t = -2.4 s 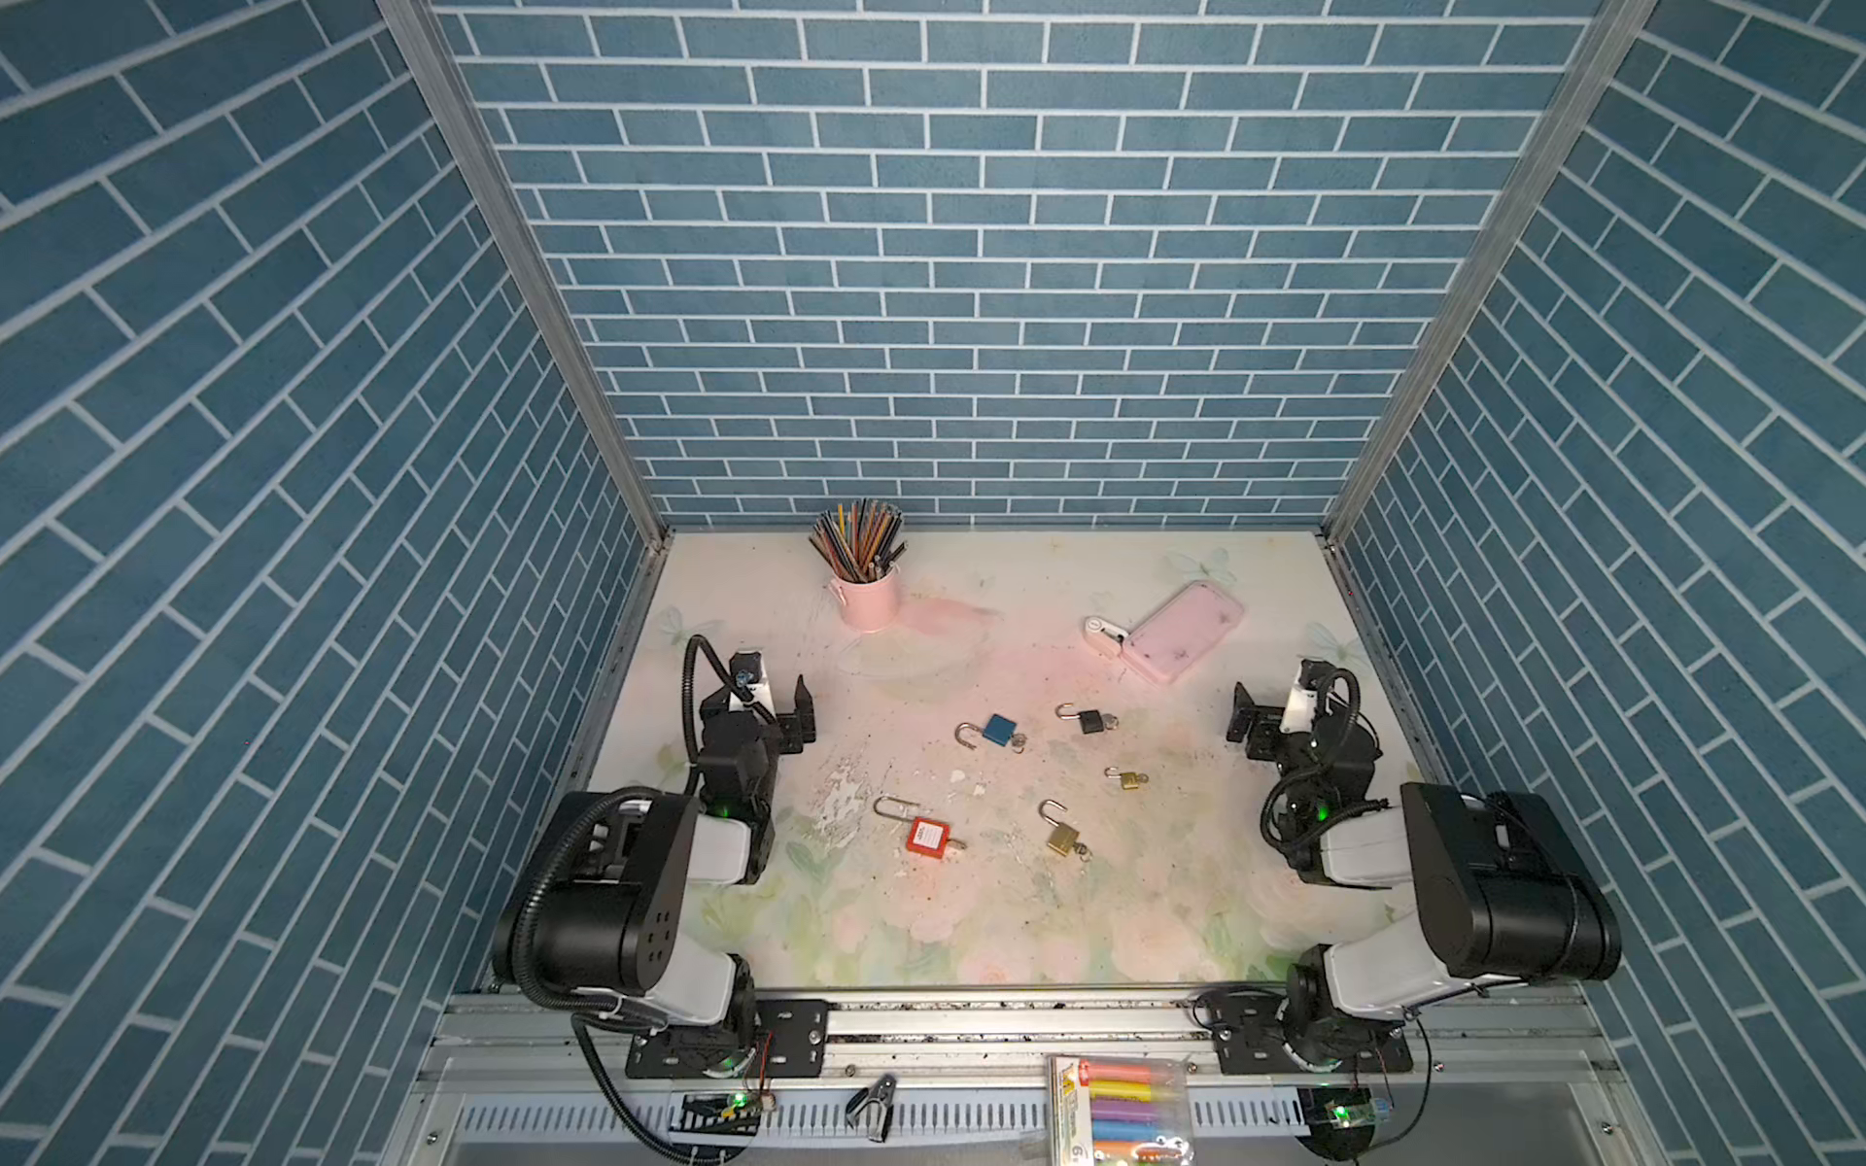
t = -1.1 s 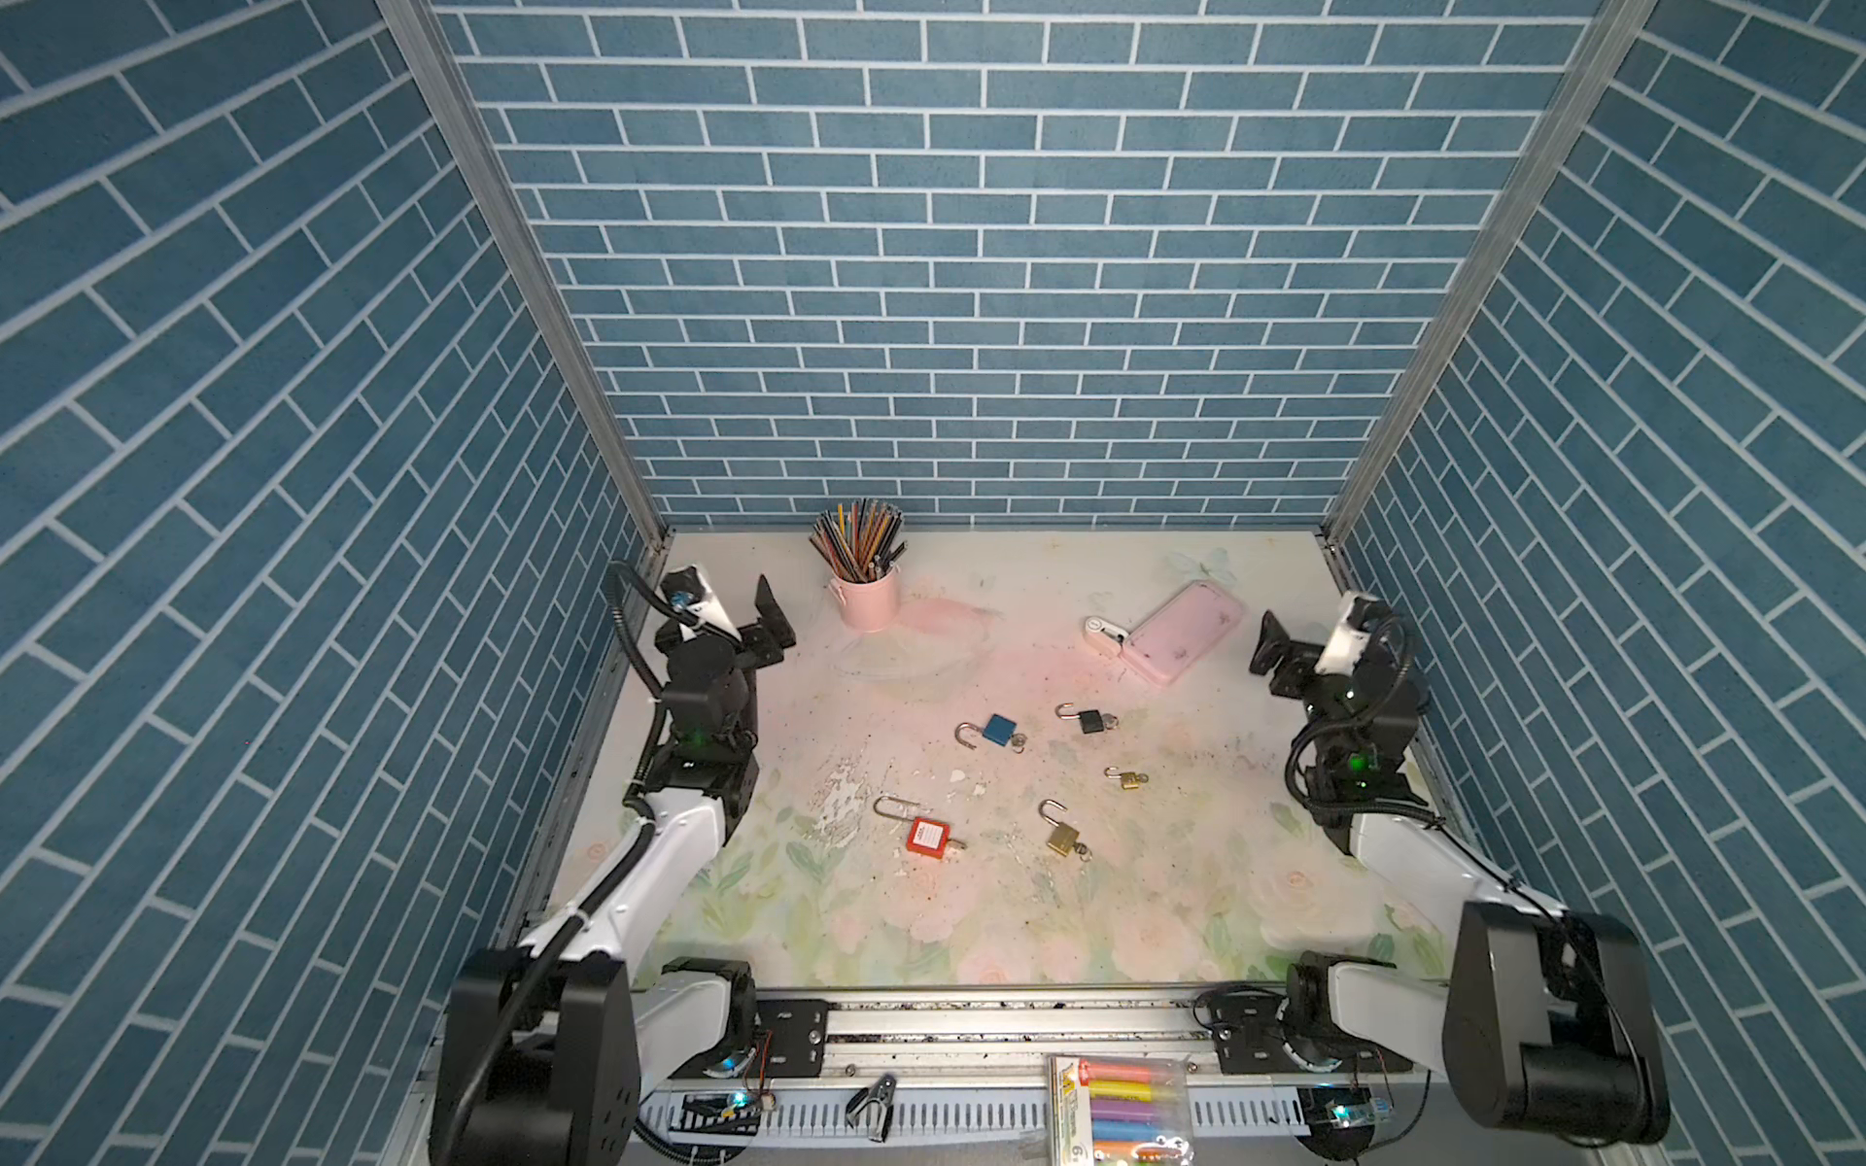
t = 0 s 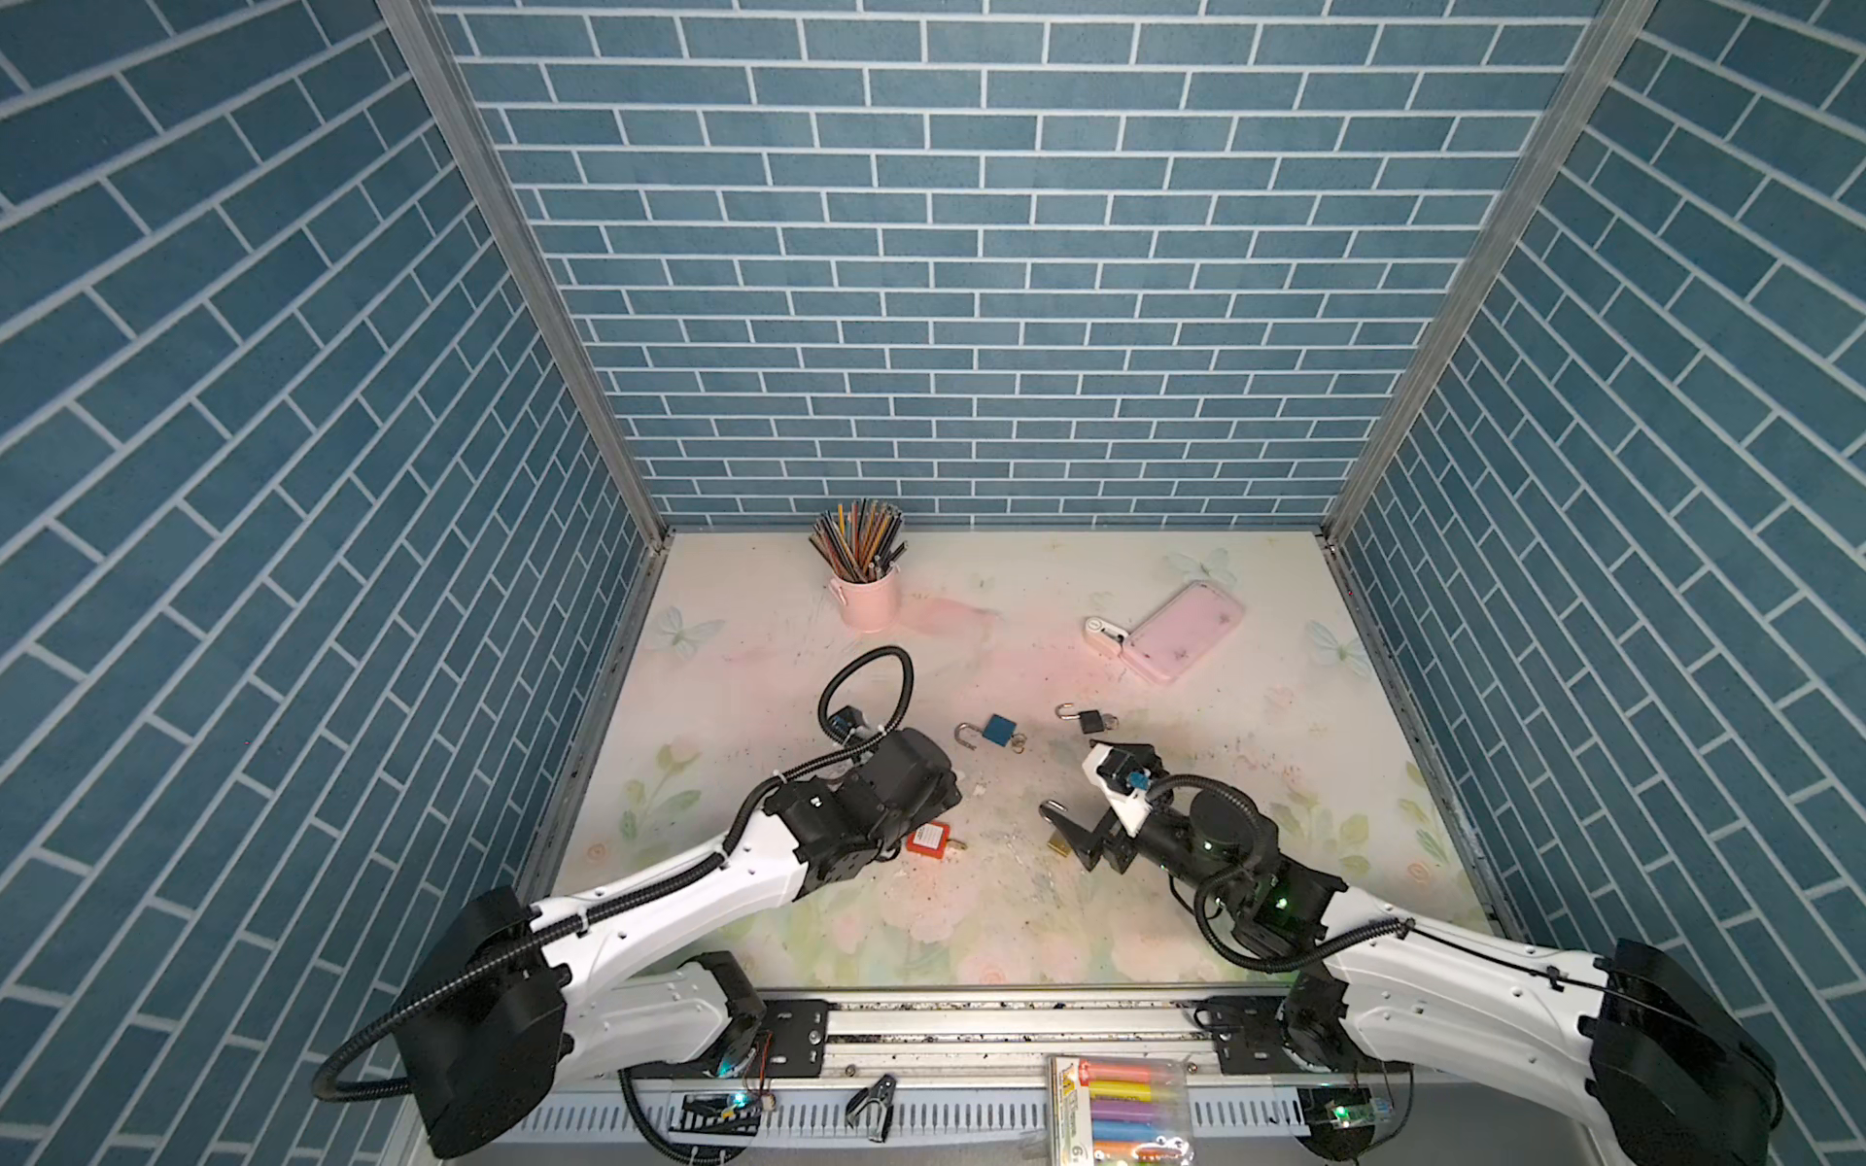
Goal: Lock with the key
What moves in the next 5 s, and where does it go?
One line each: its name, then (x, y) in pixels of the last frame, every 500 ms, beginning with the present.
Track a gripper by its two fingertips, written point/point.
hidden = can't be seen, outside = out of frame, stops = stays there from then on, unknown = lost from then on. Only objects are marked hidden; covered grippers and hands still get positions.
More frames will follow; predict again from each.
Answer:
red padlock: (918, 831) (918, 831) hidden hidden hidden hidden hidden (904, 647) (948, 691) (976, 744) (986, 767)
robot's left gripper: (885, 808)/(942, 773) (892, 853)/(934, 798) (911, 862)/(944, 809) (918, 864)/(945, 817) (919, 861)/(945, 816) (920, 853)/(940, 821) (915, 820)/(938, 799) (886, 690)/(916, 684) (927, 690)/(951, 713) (944, 737)/(956, 771) (962, 754)/(970, 790)
robot's right gripper: (1044, 805)/(1090, 745) (1030, 856)/(1063, 784) (1024, 876)/(1053, 802) (1018, 898)/(1042, 822) (1013, 921)/(1032, 842) (1014, 924)/(1032, 845) (1015, 867)/(1050, 800) (1082, 718)/(1145, 693) (1048, 758)/(1091, 728) (1042, 776)/(1075, 734) (1032, 778)/(1065, 740)

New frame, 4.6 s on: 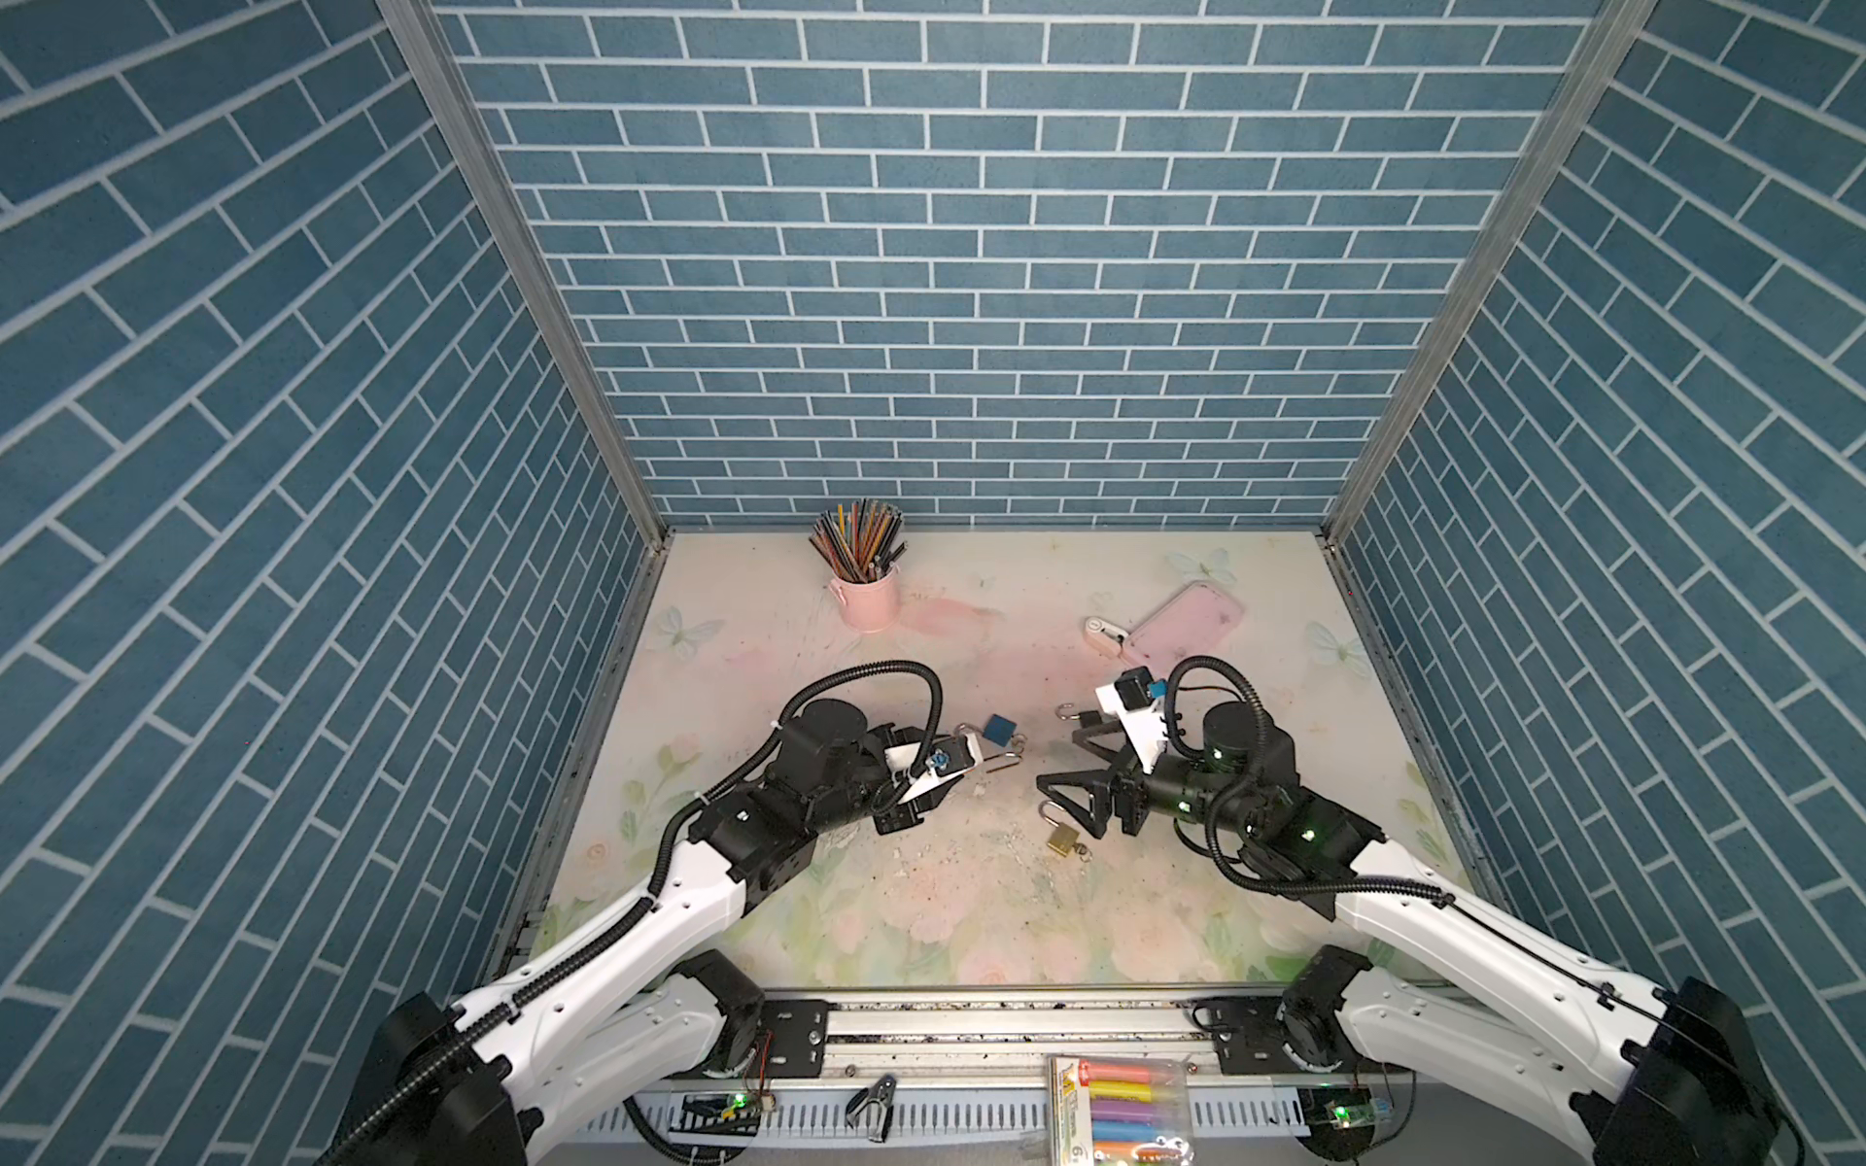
robot's left gripper: (949, 741)/(960, 775) (964, 756)/(972, 792) (968, 761)/(977, 796) (962, 756)/(972, 789) (950, 742)/(963, 773) (953, 747)/(966, 777) (957, 748)/(970, 779) (962, 752)/(975, 784) (980, 753)/(992, 786) stops
robot's right gripper: (1040, 778)/(1073, 737) (1033, 772)/(1067, 735) (1042, 745)/(1085, 718) (1068, 703)/(1107, 718) (1040, 749)/(1062, 775) (1016, 743)/(1031, 766) (1014, 750)/(1019, 757) (1021, 748)/(1022, 748) stops

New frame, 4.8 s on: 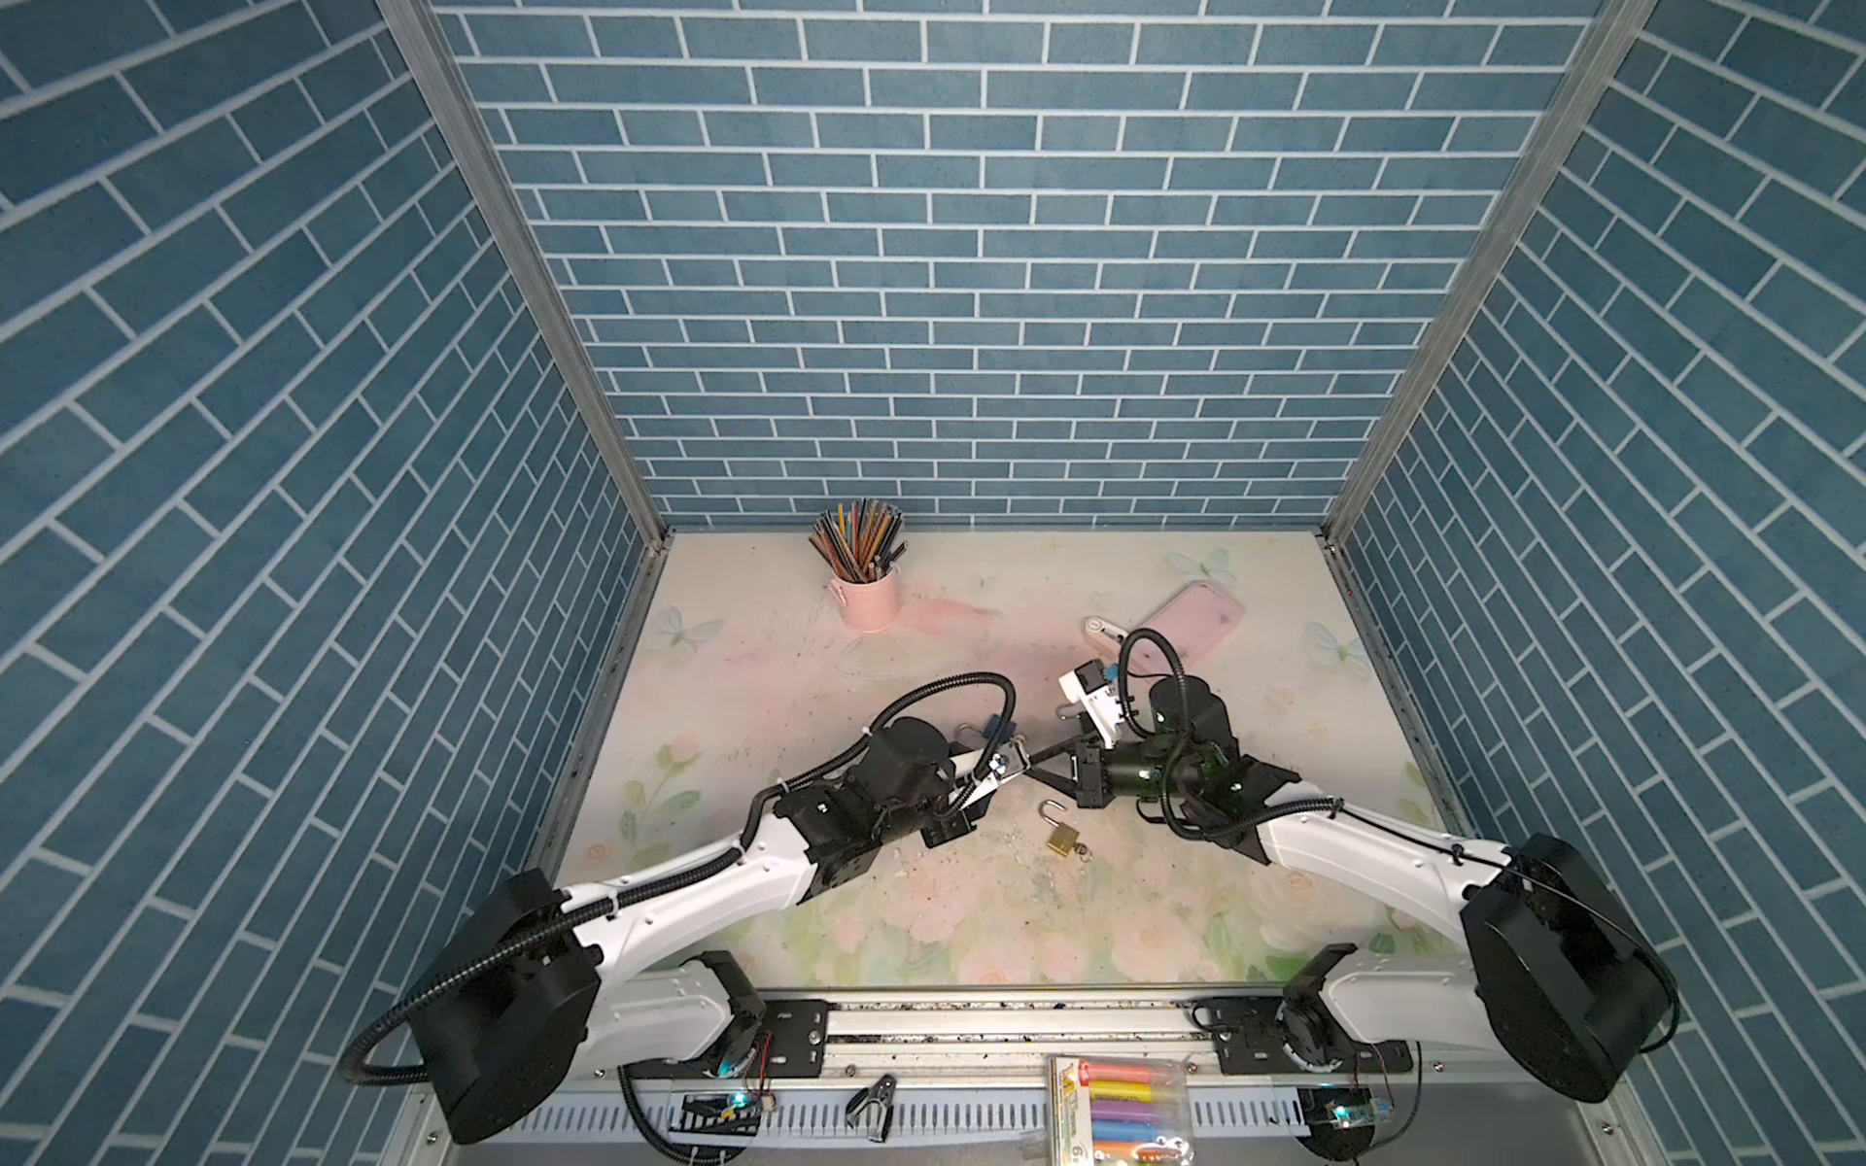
red padlock: (991, 770) (1003, 757) (997, 718) (990, 690) (988, 682) (988, 678) (987, 676) (978, 672) (972, 666) (968, 662) hidden
robot's left gripper: (981, 758)/(993, 790) (985, 751)/(1004, 781) (980, 719)/(1007, 737) (980, 695)/(1004, 701) (983, 692)/(1006, 698) (983, 692)/(1005, 698) (982, 689)/(1004, 695) (970, 685)/(994, 688) (952, 675)/(981, 673) stops
robot's right gripper: (1022, 766)/(1023, 766) (1048, 733)/(1060, 728) (1083, 726)/(1102, 710) (1040, 752)/(1052, 731) (1011, 746)/(1021, 727) (989, 728)/(996, 713) (983, 730)/(986, 723) (978, 723)/(978, 722) stops

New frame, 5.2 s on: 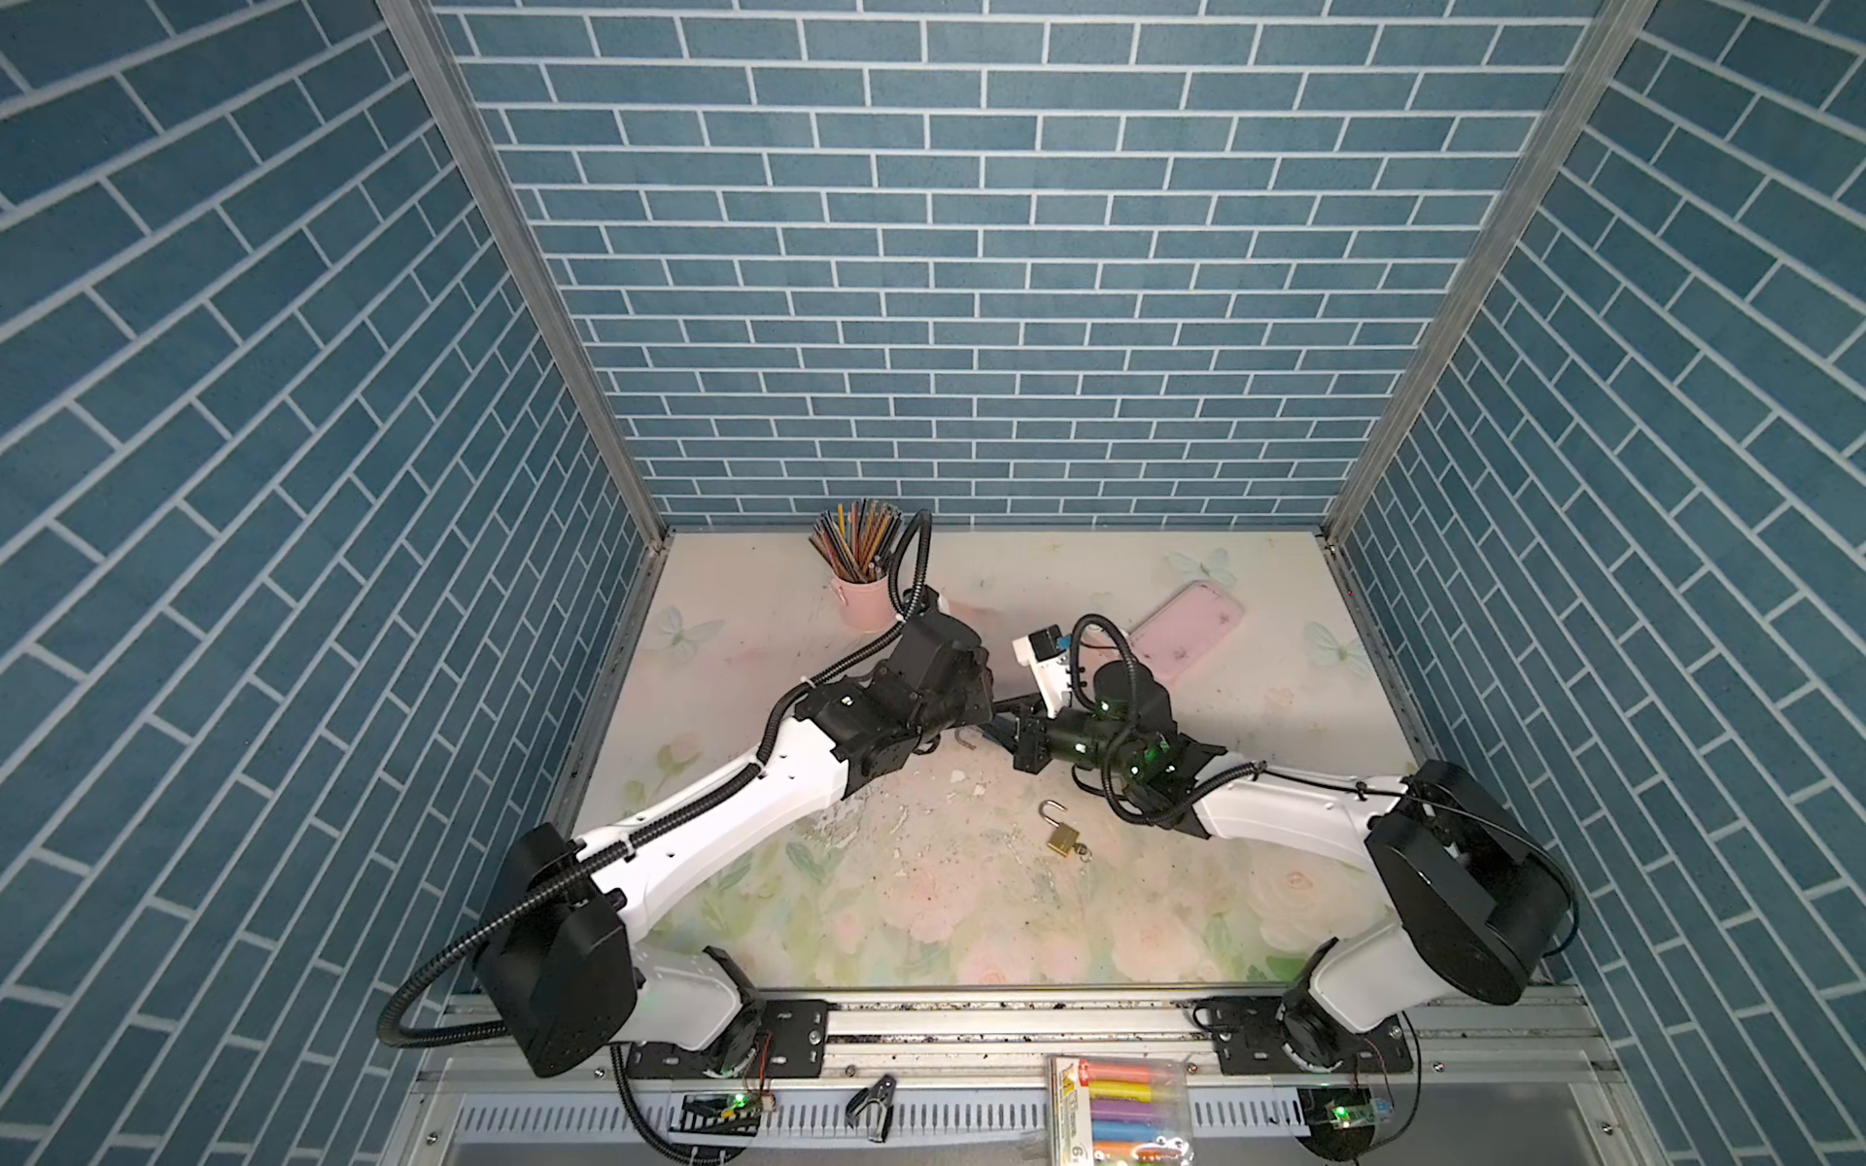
small metal key: hidden (971, 708) (950, 708) (942, 738) (963, 746) (997, 727) (1032, 708) stops
robot's left gripper: (951, 677)/(982, 671) (941, 679)/(969, 669) (924, 688)/(948, 672) (872, 642)/(893, 623) (857, 621)/(883, 607) (900, 633)/(930, 631) (926, 649)/(954, 651) (936, 672)/(963, 674) (942, 677)/(969, 680) (944, 677)/(970, 681) (947, 655)/(978, 659)
robot's right gripper: (972, 716)/(973, 715) (969, 722)/(970, 721) (952, 720)/(953, 720) (947, 770)/(947, 769) (989, 749)/(989, 749) (1037, 721)/(1039, 721) (1039, 727)/(1040, 727) stops

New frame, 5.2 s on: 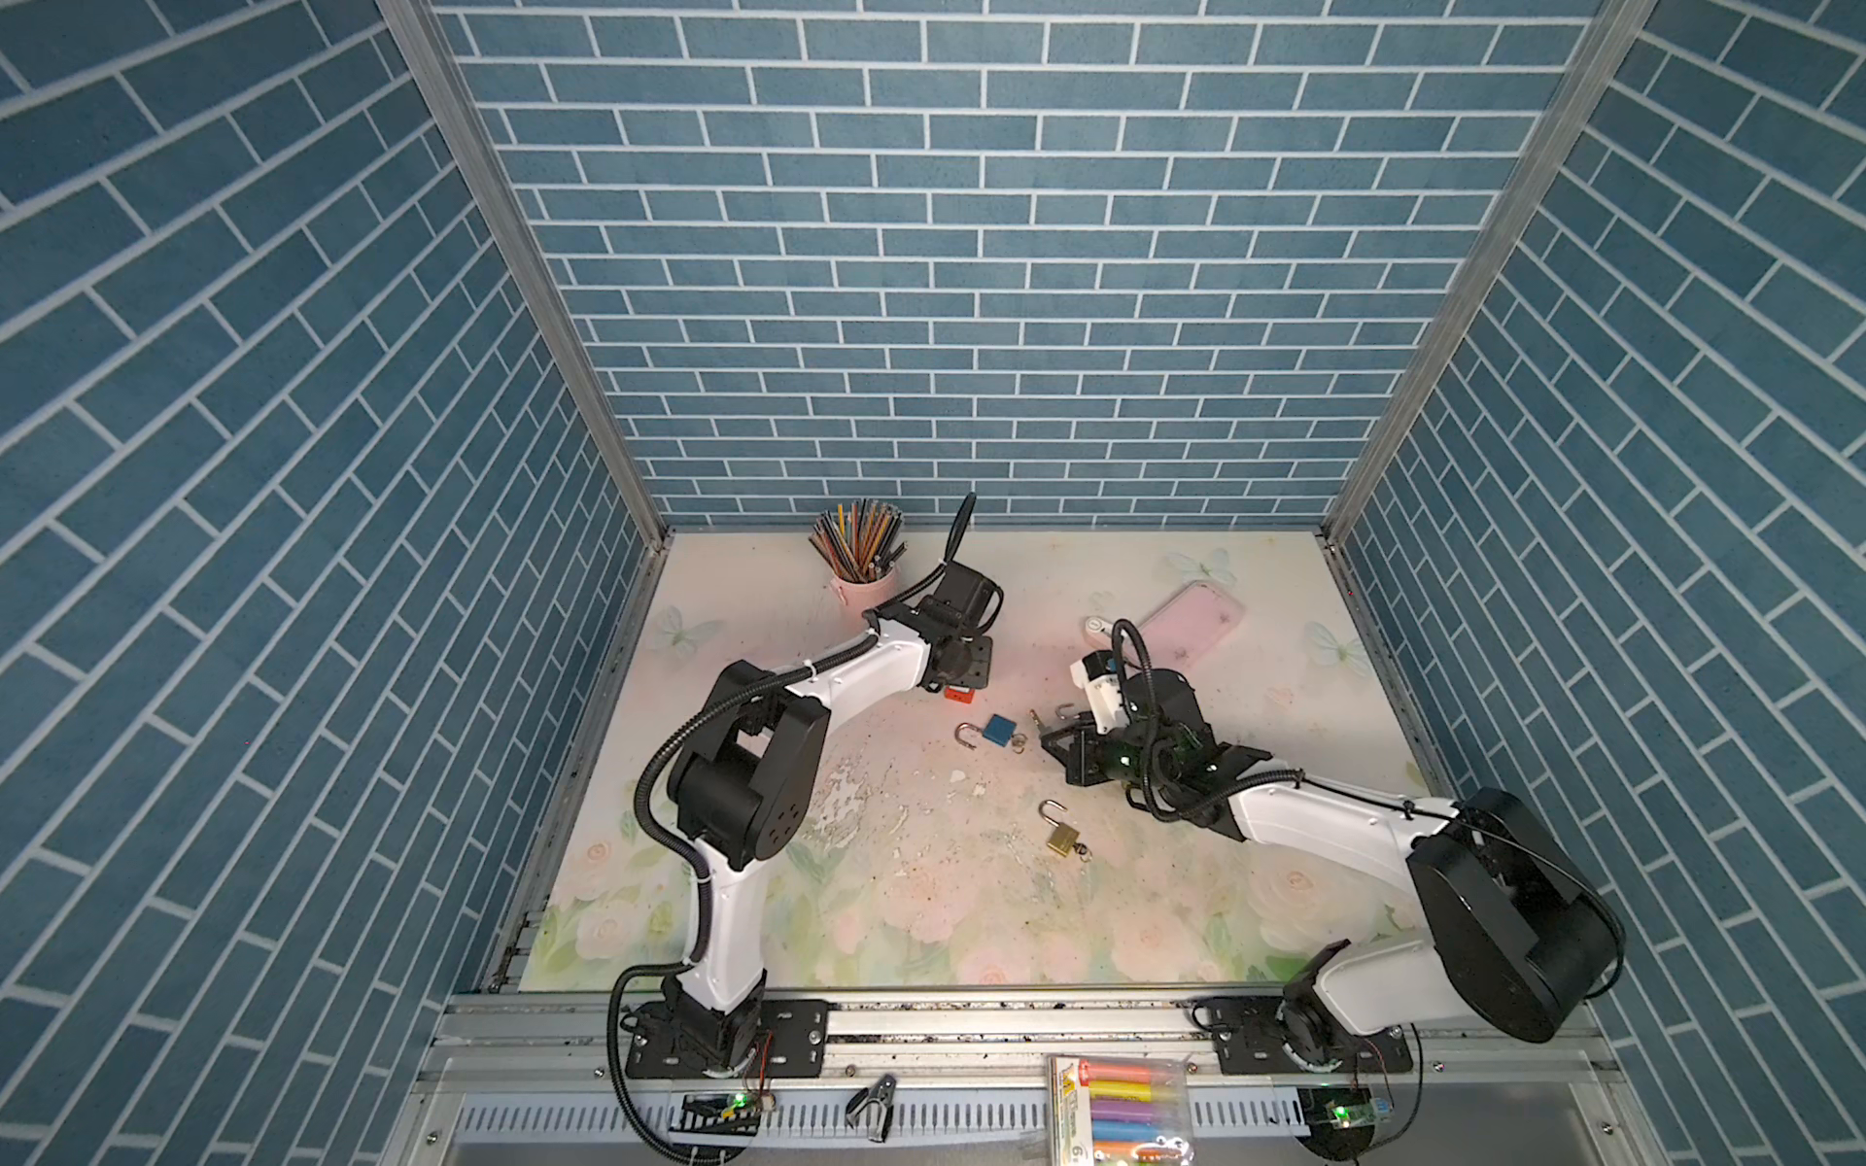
small metal key: (1035, 717) (1030, 683) (1014, 668) (1001, 669) (992, 676) (989, 682) (988, 682) (988, 682) (988, 682) hidden hidden
robot's left gripper: (945, 663)/(976, 666) (935, 623)/(971, 626) (814, 630)/(885, 635) (808, 650)/(878, 657) (821, 657)/(889, 667) (816, 657)/(885, 666) (800, 658)/(869, 657) (819, 696)/(878, 676) (828, 722)/(883, 697) stops
robot's right gripper: (1045, 740)/(1046, 740) (1038, 704)/(1039, 704) (1015, 684)/(1017, 685) (1007, 679)/(1008, 680) (995, 682)/(998, 683) (989, 680)/(994, 681) (993, 669)/(1011, 672) (996, 690)/(1027, 683) (981, 714)/(1019, 696) (975, 731)/(1006, 713) (958, 747)/(985, 729)

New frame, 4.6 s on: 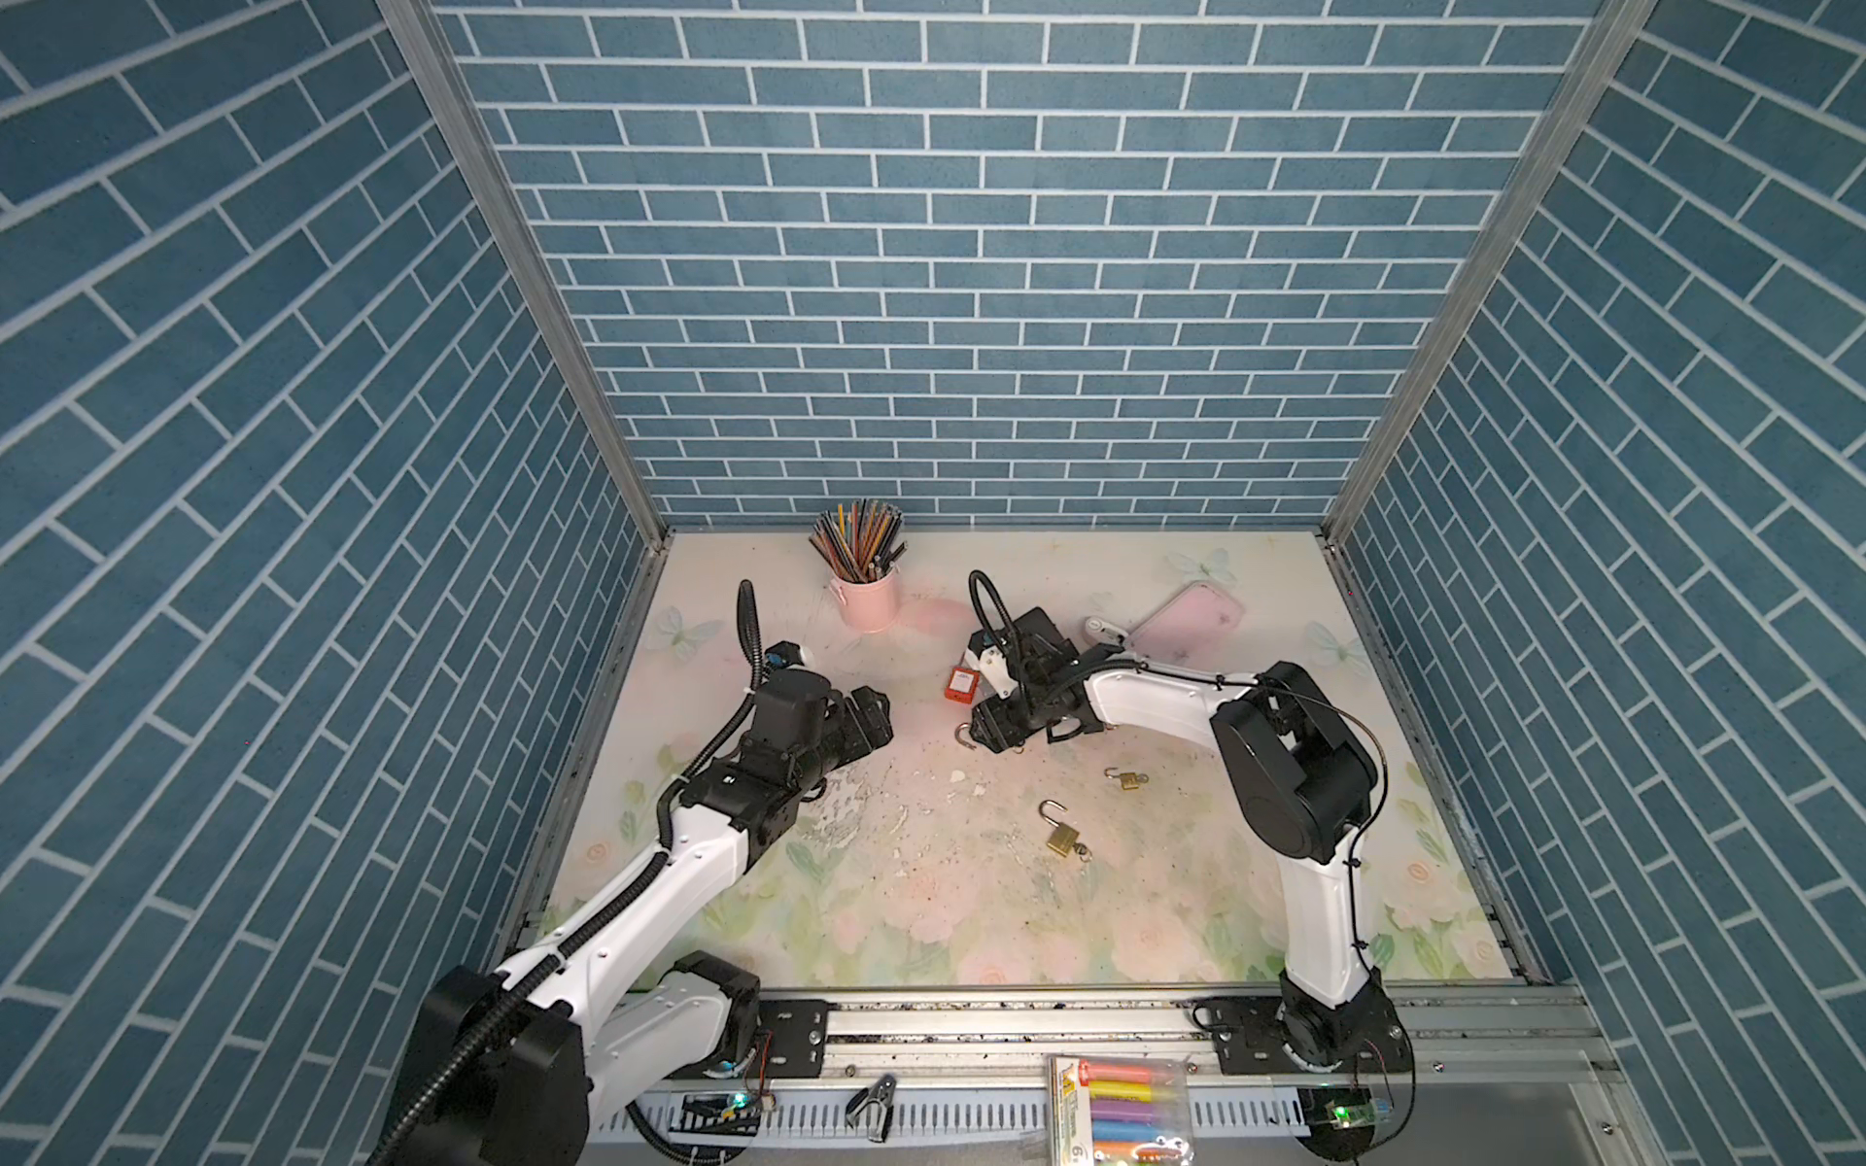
blue padlock: (988, 735) (963, 749) (950, 758) hidden hidden hidden hidden hidden hidden hidden hidden
robot's left gripper: (829, 725)/(884, 700) (823, 726)/(878, 699) (824, 728)/(878, 699) (876, 763)/(930, 736) (933, 761)/(975, 738) (941, 764)/(982, 740) (945, 767)/(984, 744) (945, 767)/(975, 747) (946, 766)/(971, 749) (948, 766)/(972, 752) (962, 716)/(991, 717)
robot's right gripper: (971, 735)/(1002, 717) (954, 750)/(980, 732) (949, 770)/(976, 750) (1051, 733)/(1088, 723) (1055, 779)/(1090, 758) (1051, 770)/(1086, 747) (1050, 770)/(1087, 747) (1052, 771)/(1090, 749) (1054, 770)/(1092, 748) (1060, 764)/(1099, 743) (1113, 692)/(1156, 684)

